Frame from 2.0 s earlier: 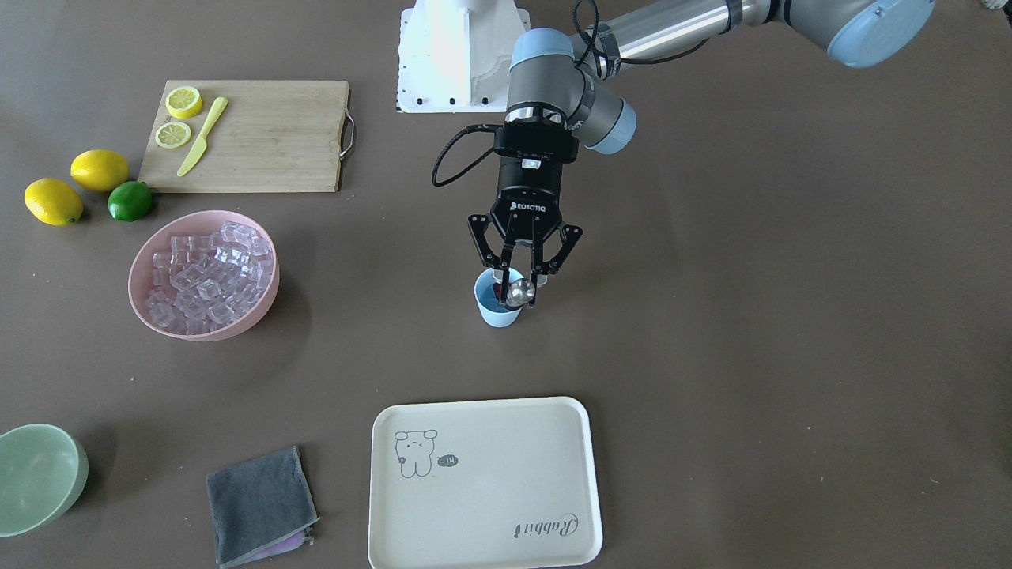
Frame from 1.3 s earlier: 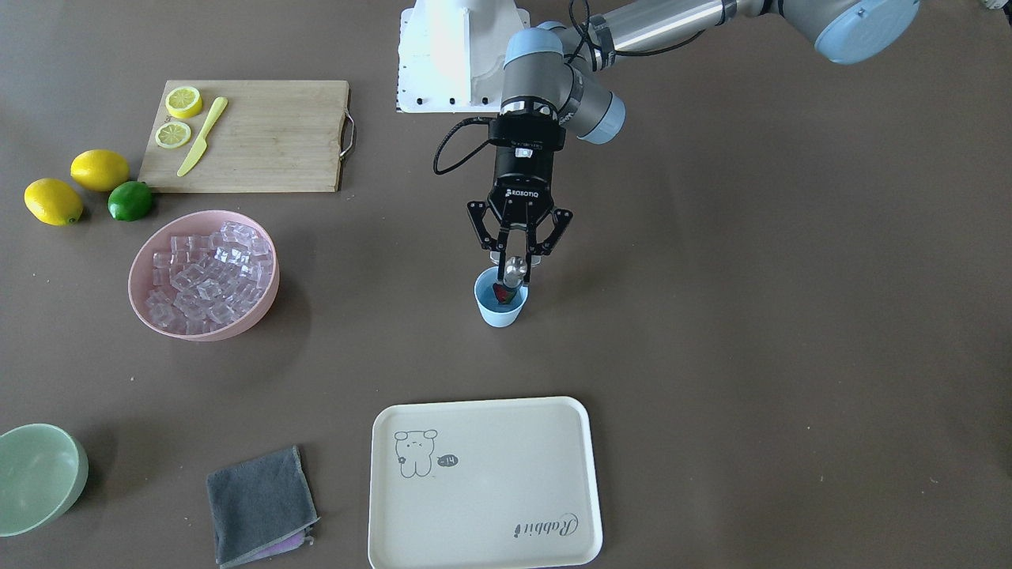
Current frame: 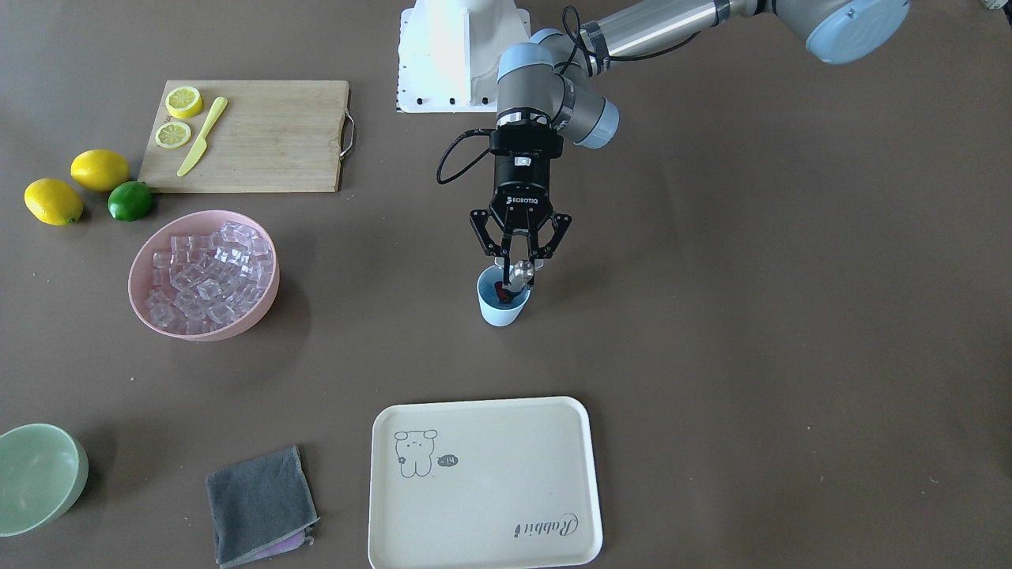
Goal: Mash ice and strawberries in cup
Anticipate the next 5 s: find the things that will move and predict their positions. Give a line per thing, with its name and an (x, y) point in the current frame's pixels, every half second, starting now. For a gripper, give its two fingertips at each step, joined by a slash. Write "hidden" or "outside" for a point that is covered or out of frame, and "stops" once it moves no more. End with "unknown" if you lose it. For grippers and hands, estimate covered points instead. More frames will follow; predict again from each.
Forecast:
steel muddler with black tip: (516, 280) (513, 282) (511, 285) (509, 287) (508, 282) (515, 285) (547, 312) (596, 332) (687, 330) (779, 329) (848, 294)
robot's left gripper: (528, 289)/(507, 288) (516, 286)/(494, 285) (521, 298)/(500, 297) (522, 300)/(501, 299) (524, 295)/(501, 294) (515, 290)/(493, 288) (513, 298)/(491, 295) (608, 357)/(587, 352) (723, 369)/(704, 365) (819, 317)/(802, 314) (866, 260)/(850, 257)

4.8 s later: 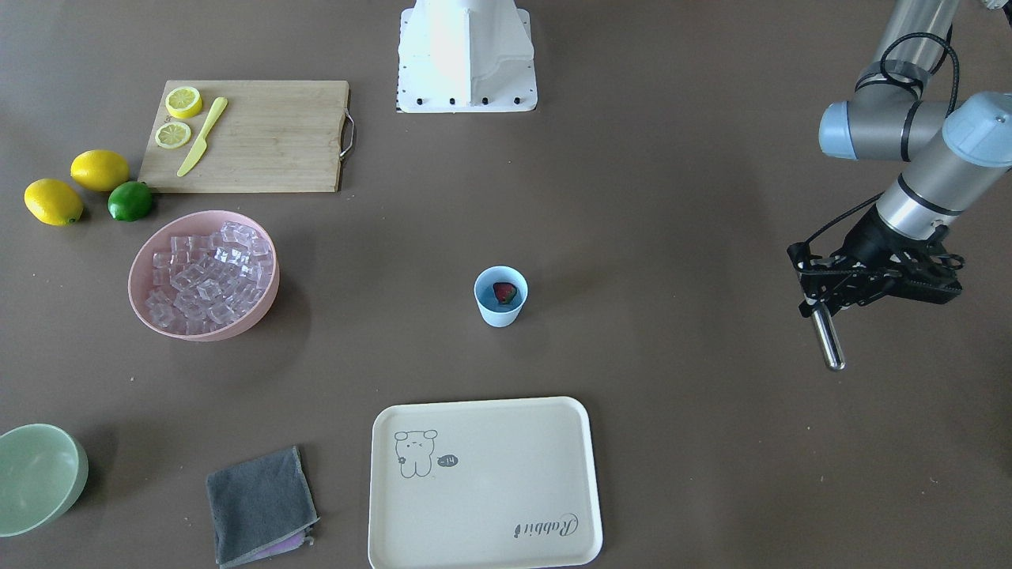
steel muddler with black tip: (825, 329) (871, 258) (871, 248) (865, 246) stops
robot's left gripper: (849, 285)/(833, 282) (875, 247)/(860, 244) (890, 239)/(848, 232) (934, 233)/(887, 221) outside/(966, 201) outside outside stops

